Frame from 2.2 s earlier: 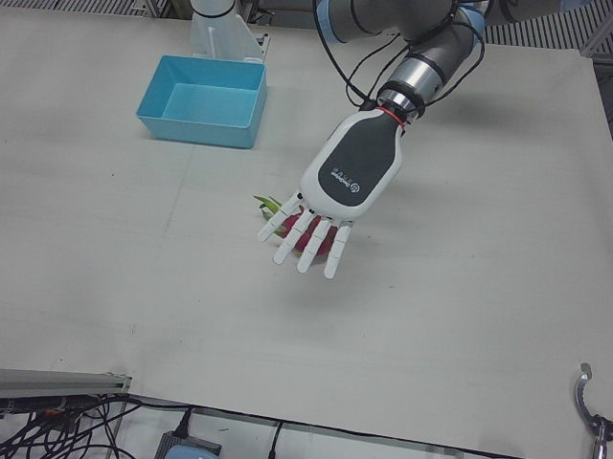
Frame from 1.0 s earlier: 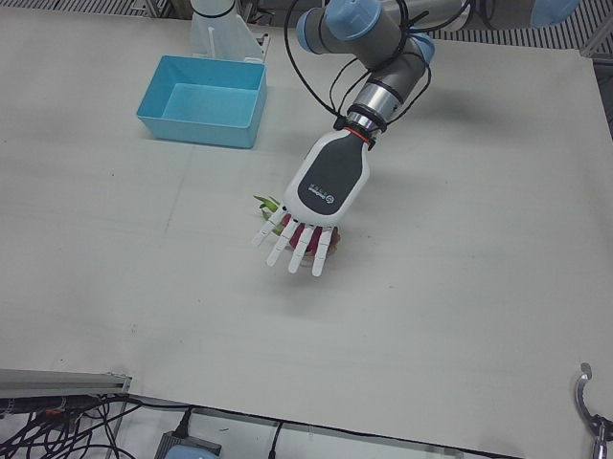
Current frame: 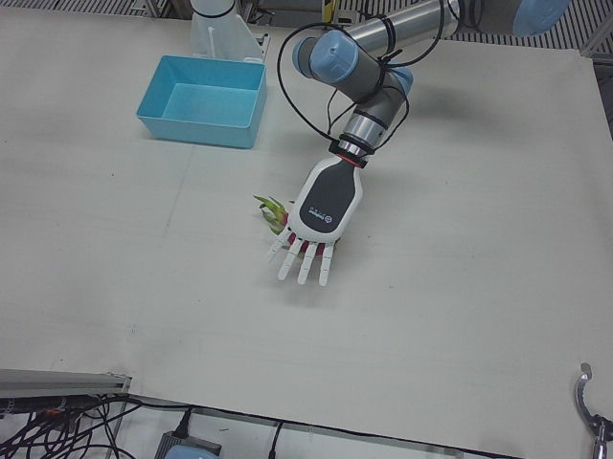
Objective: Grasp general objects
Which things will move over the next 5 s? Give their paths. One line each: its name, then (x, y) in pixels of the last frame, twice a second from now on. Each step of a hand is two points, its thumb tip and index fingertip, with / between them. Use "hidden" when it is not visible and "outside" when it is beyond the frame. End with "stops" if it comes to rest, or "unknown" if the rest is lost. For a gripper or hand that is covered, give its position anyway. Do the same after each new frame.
pink dragon fruit: (304, 230) (304, 230) (304, 230) (304, 230) (304, 230) (304, 230) (304, 230) (304, 230) (305, 226) (294, 221) (272, 212)
five-fingered robot hand: (301, 209)/(267, 258) (300, 206)/(267, 254) (300, 208)/(269, 258) (301, 212)/(271, 266) (301, 216)/(272, 272) (302, 218)/(273, 273) (303, 217)/(276, 270) (304, 216)/(280, 265) (305, 213)/(289, 253) (295, 209)/(282, 244) (274, 202)/(259, 237)

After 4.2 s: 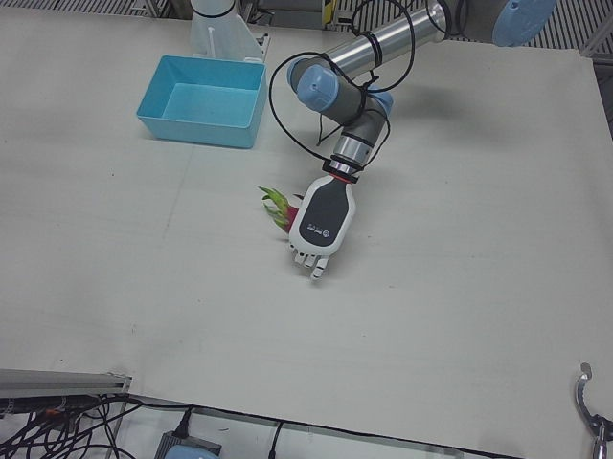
pink dragon fruit: (306, 225) (283, 216) (261, 208) (227, 187) (189, 152) (174, 112) (165, 80) (162, 56) (166, 55) (178, 77) (191, 99)
five-fingered robot hand: (306, 212)/(293, 248) (284, 205)/(270, 241) (263, 199)/(247, 234) (232, 181)/(212, 216) (197, 150)/(173, 184) (183, 110)/(154, 144) (174, 79)/(143, 112) (171, 58)/(139, 86) (169, 48)/(131, 73) (167, 50)/(120, 71) (165, 51)/(108, 70)

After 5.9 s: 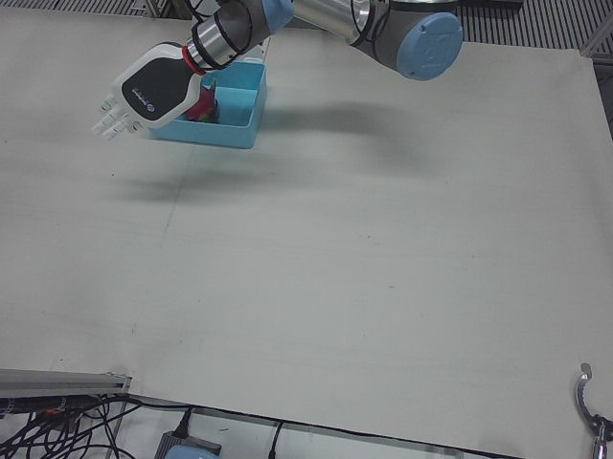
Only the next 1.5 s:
five-fingered robot hand: (154, 74)/(99, 111) (198, 105)/(132, 170) (242, 136)/(166, 229) (263, 152)/(183, 258)

